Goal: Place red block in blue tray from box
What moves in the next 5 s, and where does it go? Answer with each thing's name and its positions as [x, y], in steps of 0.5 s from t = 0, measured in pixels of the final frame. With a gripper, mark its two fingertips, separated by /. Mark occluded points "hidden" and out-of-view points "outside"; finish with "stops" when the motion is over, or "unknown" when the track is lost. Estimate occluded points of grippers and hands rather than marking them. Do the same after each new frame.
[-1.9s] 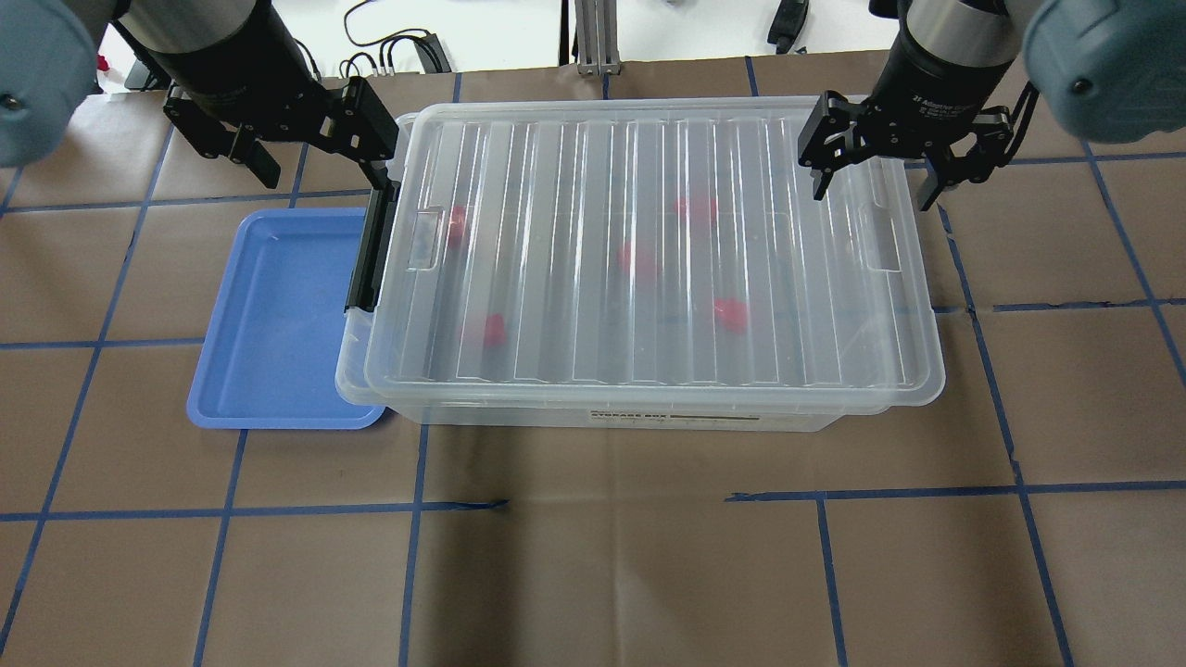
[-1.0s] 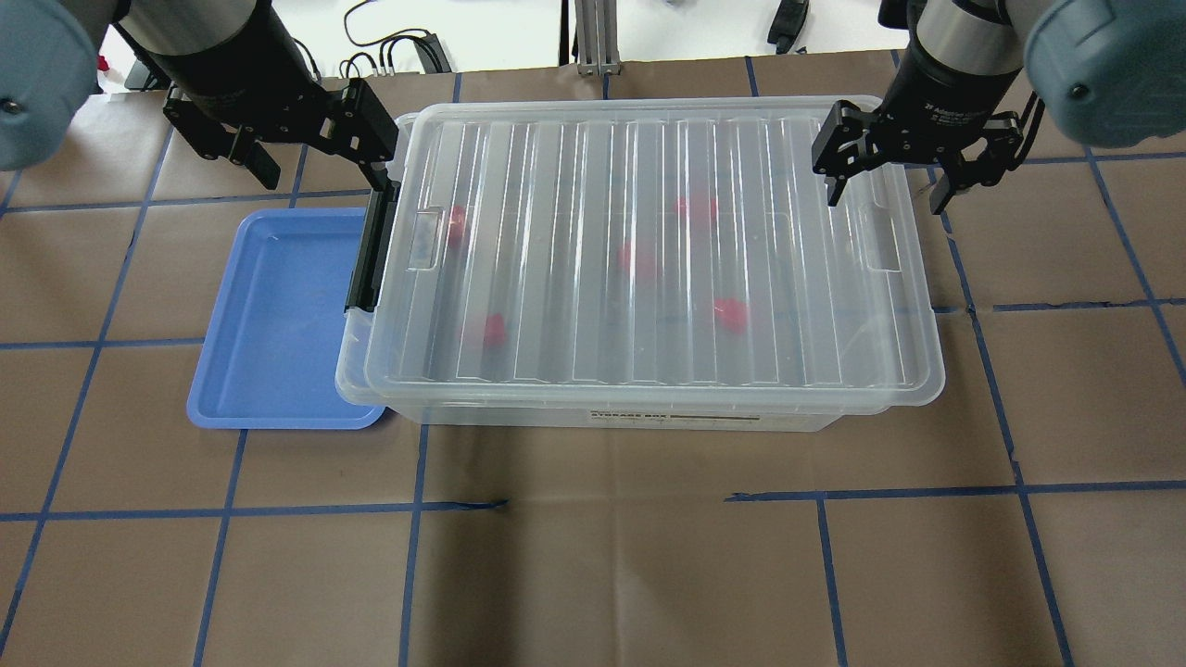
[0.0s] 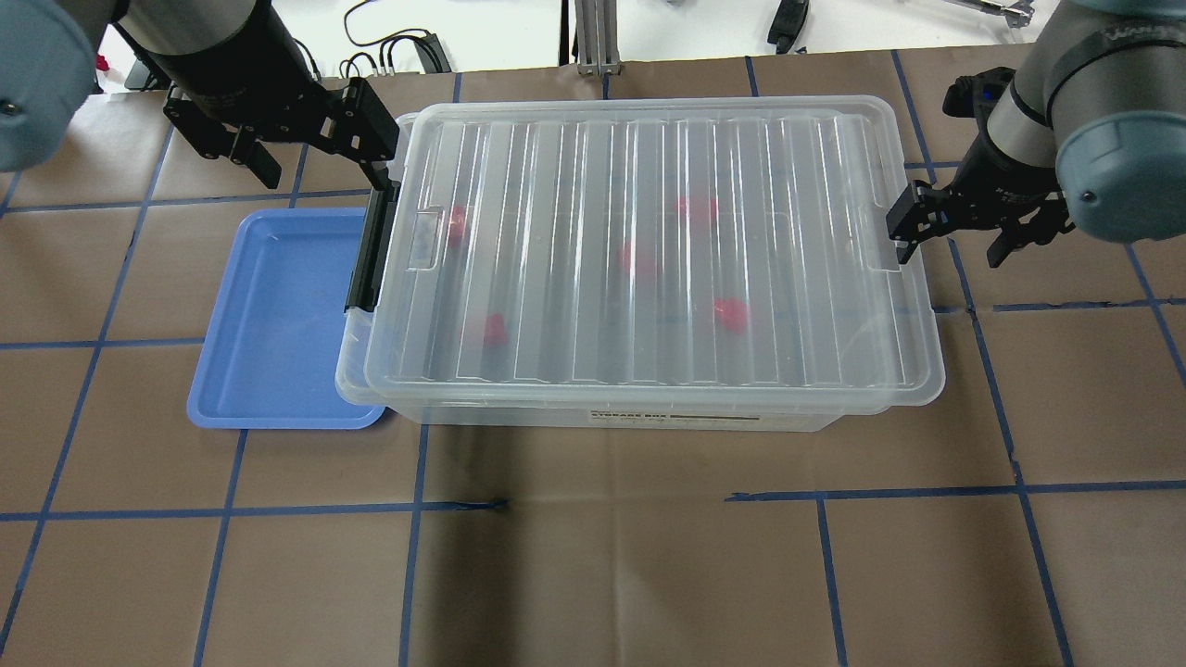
clear plastic box lid: [654, 246] [698, 247] [742, 248] [800, 250] [815, 250] stops
robot's left gripper: [283, 182]/[380, 182] [283, 181]/[381, 182] [282, 179]/[380, 180] [286, 181]/[380, 189] [321, 197]/[377, 248] [375, 222]/[377, 287] [421, 236]/[409, 297] [443, 267]/[436, 326] [462, 292]/[459, 348] [478, 298]/[476, 353] [481, 311]/[479, 352]
robot's right gripper: [904, 255]/[988, 259] [912, 261]/[994, 260] [983, 259]/[1068, 253] [1061, 268]/[1148, 259] [1082, 250]/[1175, 243] [996, 190]/[1099, 192] [865, 165]/[966, 178] [833, 168]/[932, 184] stops

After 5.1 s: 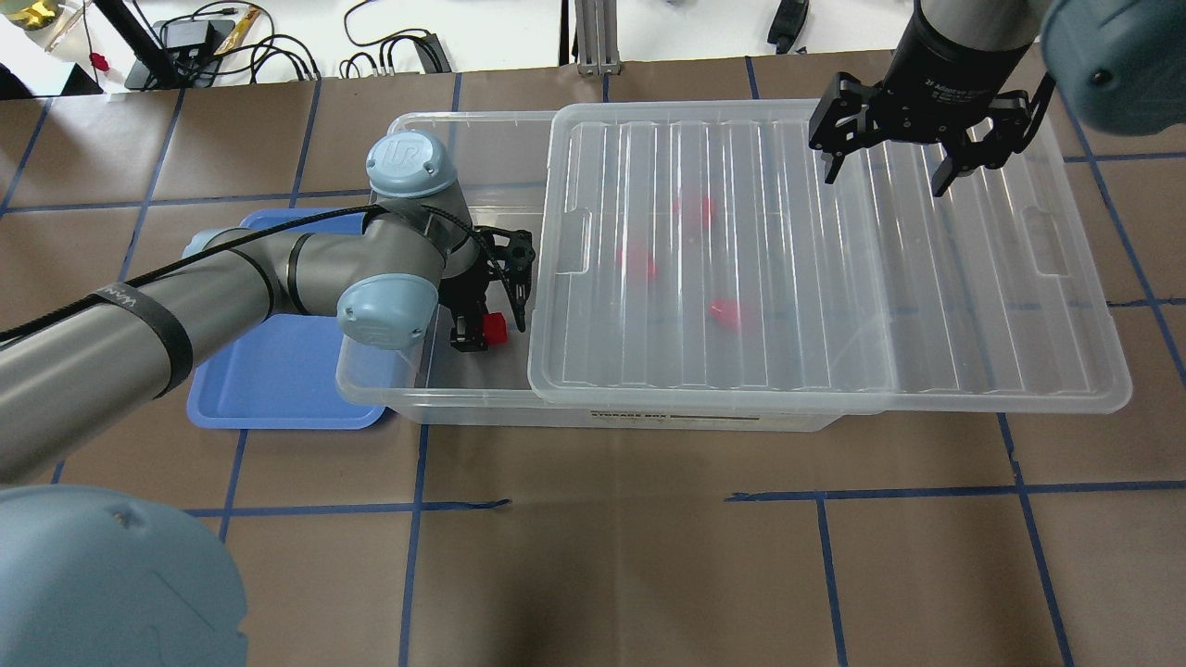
clear plastic box lid: [815, 250] [815, 250] [815, 250] [815, 250] [815, 250] [811, 250] [789, 247] [736, 248] [684, 248] [656, 246] [652, 246]
red block: [486, 330] [471, 294] [417, 250] [325, 236] [307, 277] [296, 312] [311, 326] stops
robot's left gripper: [482, 315]/[480, 348] [470, 291]/[470, 314] [421, 244]/[421, 269] [301, 228]/[300, 253] [263, 272]/[259, 295] [299, 308]/[294, 330] [310, 311]/[303, 343] [296, 277]/[284, 333] [258, 236]/[248, 295] [251, 214]/[279, 269] [269, 217]/[346, 245]
robot's right gripper: [833, 176]/[931, 188] [833, 176]/[932, 188] [860, 176]/[958, 183] [1029, 209]/[1126, 208] [1158, 245]/outside [1134, 271]/outside [1071, 261]/[1154, 262] [1012, 268]/[1095, 272] [958, 266]/[1040, 268] [929, 252]/[1011, 252] [933, 189]/[1022, 191]

